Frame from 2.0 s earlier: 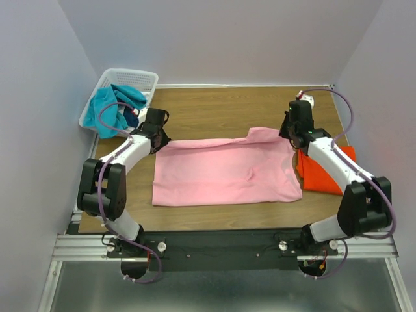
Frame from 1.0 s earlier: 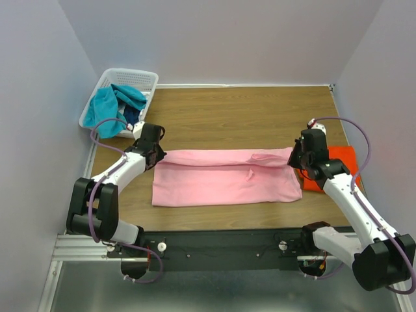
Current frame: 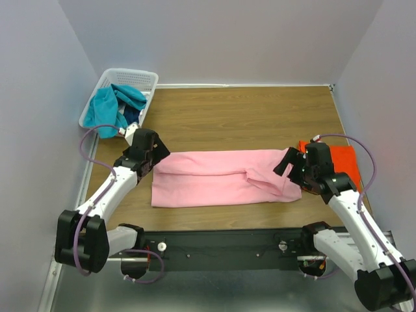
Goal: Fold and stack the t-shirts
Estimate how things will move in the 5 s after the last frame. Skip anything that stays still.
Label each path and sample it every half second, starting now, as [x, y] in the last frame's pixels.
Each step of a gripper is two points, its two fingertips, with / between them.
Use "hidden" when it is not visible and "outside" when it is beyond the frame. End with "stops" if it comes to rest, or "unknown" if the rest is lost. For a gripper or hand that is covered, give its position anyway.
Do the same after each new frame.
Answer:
pink t-shirt: [226, 177] [226, 177] [226, 178] [226, 179] [226, 179] [225, 163] [221, 157] stops
robot's left gripper: [148, 162]/[165, 151] [167, 161]/[185, 153] [163, 172]/[181, 165] [161, 159]/[180, 151] [178, 168]/[196, 164] [185, 171]/[202, 167] [202, 182]/[219, 178] [216, 188]/[234, 183] [215, 174]/[234, 172] [189, 187]/[208, 183] [186, 208]/[200, 204]
robot's right gripper: [275, 169]/[294, 179] [247, 168]/[263, 174] [242, 182]/[258, 187] [249, 171]/[264, 176] [258, 177]/[276, 186] [249, 147]/[267, 154] [226, 119]/[241, 119] [215, 112]/[227, 110] [217, 107]/[230, 104] [240, 128]/[258, 129] [249, 153]/[266, 157]

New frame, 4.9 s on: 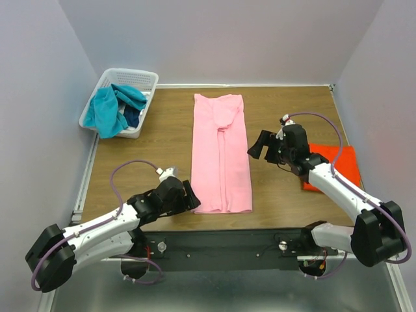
pink t-shirt: [222, 155] [222, 155] [222, 155] [222, 155] [222, 155] [221, 154] [221, 148] [220, 139] [220, 134] [220, 131] [220, 130]
robot's left gripper: [184, 207]/[200, 202] [190, 210]/[198, 208] [195, 211]/[195, 211] [195, 210]/[195, 210] [195, 210]/[195, 210] [197, 208]/[197, 208] [204, 194]/[204, 194] [205, 159]/[205, 159] [201, 138]/[201, 138] [199, 132]/[199, 132] [199, 129]/[199, 129]
robot's right gripper: [248, 151]/[266, 155] [249, 156]/[266, 160] [250, 165]/[268, 169] [247, 205]/[264, 207] [246, 211]/[253, 212] [247, 210]/[247, 210] [243, 189]/[243, 189] [241, 160]/[241, 160] [240, 140]/[240, 140] [243, 134]/[243, 134] [240, 130]/[240, 130]

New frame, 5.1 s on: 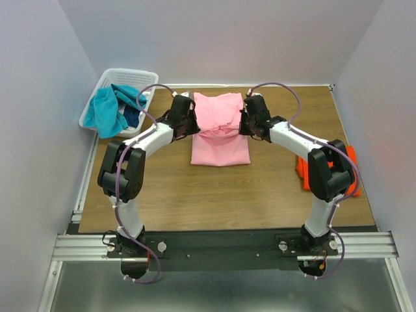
pink t-shirt: [220, 130] [220, 129] [220, 129] [220, 129] [220, 129] [220, 129] [220, 129] [220, 129] [220, 129] [220, 139] [219, 153]
robot's left gripper: [198, 129]/[198, 129] [194, 131]/[203, 129] [187, 130]/[205, 126] [185, 166]/[203, 163] [184, 166]/[198, 162] [193, 164]/[196, 163] [196, 163]/[196, 163] [196, 163]/[196, 163] [196, 163]/[196, 163] [189, 170]/[189, 170] [180, 164]/[180, 164]
robot's right gripper: [240, 130]/[240, 130] [239, 128]/[241, 128] [229, 125]/[247, 126] [238, 161]/[255, 163] [240, 162]/[258, 166] [241, 162]/[259, 166] [241, 165]/[258, 168] [247, 162]/[254, 163] [249, 162]/[249, 162] [249, 169]/[249, 169] [248, 177]/[248, 177]

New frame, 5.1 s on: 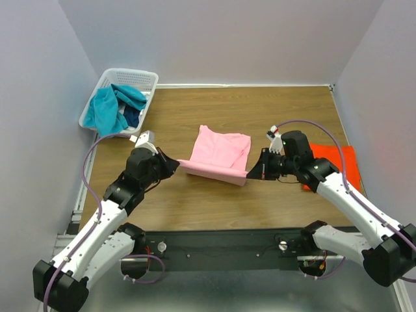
pink t-shirt: [218, 155] [215, 157] [215, 156] [215, 153] [214, 150] [214, 147] [214, 146] [215, 147] [216, 147] [222, 147] [227, 149]
robot's left gripper: [178, 162]/[178, 162] [176, 150]/[176, 150] [181, 136]/[181, 136] [184, 127]/[184, 127] [188, 125]/[188, 125] [189, 124]/[189, 124] [181, 126]/[199, 121] [184, 131]/[202, 127] [190, 138]/[208, 134] [194, 140]/[211, 137] [189, 135]/[207, 132]
robot's right gripper: [247, 176]/[247, 176] [246, 172]/[246, 172] [251, 160]/[251, 160] [250, 150]/[250, 150] [248, 143]/[248, 143] [246, 138]/[246, 138] [239, 129]/[254, 135] [215, 148]/[229, 151] [222, 158]/[237, 162] [228, 156]/[243, 161] [237, 155]/[253, 157]

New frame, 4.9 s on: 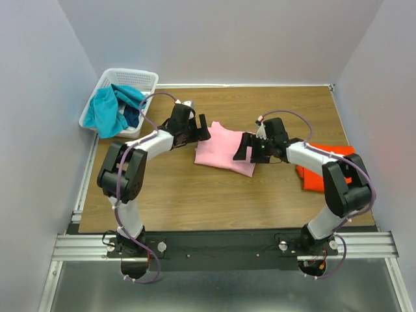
pink t-shirt: [227, 149] [227, 149] [227, 149] [226, 148] [258, 161] [296, 162] [316, 160] [320, 157] [322, 157] [326, 162] [330, 166]
robot's left gripper: [192, 139]/[210, 136] [168, 130]/[188, 124] [163, 142]/[182, 136] stops
robot's right gripper: [234, 158]/[250, 161] [249, 149]/[267, 154] [246, 150]/[261, 155] [250, 151]/[250, 151] [280, 160]/[280, 160] [313, 151]/[313, 151] [334, 142]/[334, 142] [335, 141]/[335, 141] [337, 141]/[337, 141] [343, 144]/[343, 144] [349, 150]/[349, 150]

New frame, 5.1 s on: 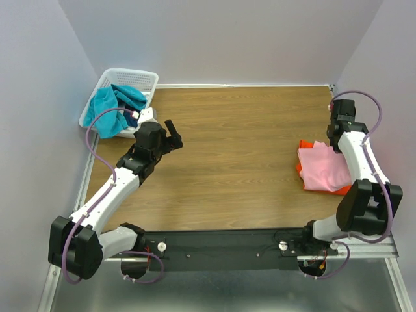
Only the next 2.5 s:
robot's left gripper: [159, 143]/[179, 136] [160, 143]/[179, 137] [160, 144]/[179, 137] [155, 139]/[174, 131] [151, 146]/[169, 136] [149, 145]/[167, 135]
robot's right gripper: [350, 151]/[350, 151] [339, 155]/[364, 152] [332, 130]/[358, 134] [308, 114]/[326, 121] [287, 137]/[298, 142] [288, 138]/[300, 143]

